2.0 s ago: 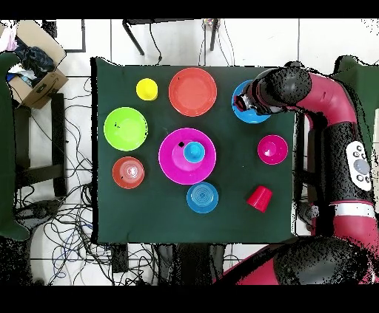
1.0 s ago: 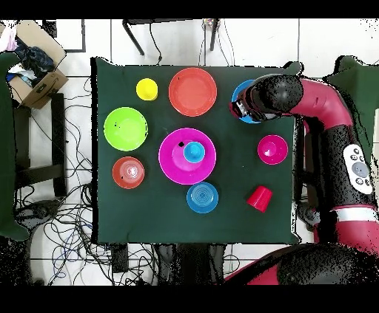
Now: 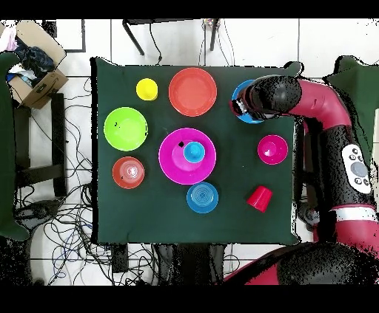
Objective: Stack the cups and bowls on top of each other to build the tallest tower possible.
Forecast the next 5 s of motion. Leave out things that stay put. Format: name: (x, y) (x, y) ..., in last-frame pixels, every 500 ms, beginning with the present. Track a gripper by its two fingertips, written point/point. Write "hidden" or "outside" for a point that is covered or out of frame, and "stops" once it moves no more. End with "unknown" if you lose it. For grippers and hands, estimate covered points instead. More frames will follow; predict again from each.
large blue bowl: (253, 102) (253, 102) (253, 102) (253, 102) (253, 102) (253, 102) (255, 99) (260, 94) (268, 91) (270, 98) (264, 114)
gripper: (236, 104)/(246, 98) (234, 103)/(243, 97) (229, 108)/(238, 102) (227, 110)/(236, 103) (227, 110)/(236, 104) (229, 111)/(238, 105) (234, 108)/(237, 105) (241, 102)/(242, 102) (251, 100)/(251, 100) (254, 108)/(254, 108) (243, 123)/(243, 123)

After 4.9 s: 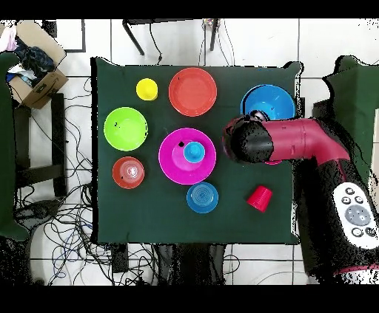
large blue bowl: (268, 110) (252, 130) (236, 146) (227, 152) (211, 148) (208, 147) (209, 147) (211, 149) (204, 149) (202, 148) (204, 151)
gripper: (247, 119)/(247, 119) (229, 137)/(229, 137) (215, 151)/(215, 151) (203, 156)/(203, 156) (187, 152)/(187, 152) (182, 149)/(182, 149) (187, 151)/(187, 151) (188, 152)/(188, 152) (181, 151)/(181, 151) (179, 152)/(179, 152) (182, 154)/(182, 154)

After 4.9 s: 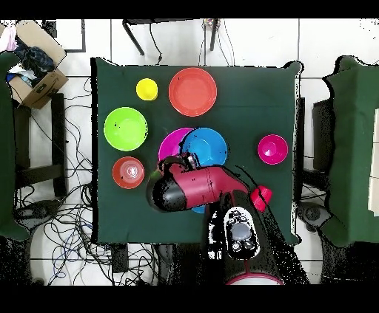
large blue bowl: (204, 151) (204, 152) (203, 152) (201, 151) (197, 153) (198, 154) (207, 161) (210, 162) (209, 161) (204, 159) (196, 155)
gripper: (182, 154)/(182, 154) (182, 155)/(182, 155) (181, 154)/(181, 154) (178, 154)/(178, 154) (174, 157)/(174, 157) (178, 161)/(178, 161) (186, 162)/(186, 162) (187, 162)/(187, 162) (187, 162)/(187, 162) (180, 158)/(180, 158) (171, 153)/(171, 153)

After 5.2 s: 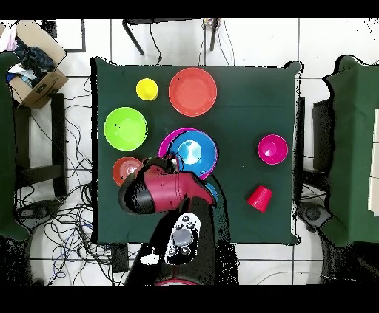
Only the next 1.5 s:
large blue bowl: (193, 154) (197, 154) (201, 155) (202, 155)
gripper: (171, 152)/(171, 152) (175, 152)/(175, 152) (179, 154)/(179, 154) (180, 154)/(180, 154)

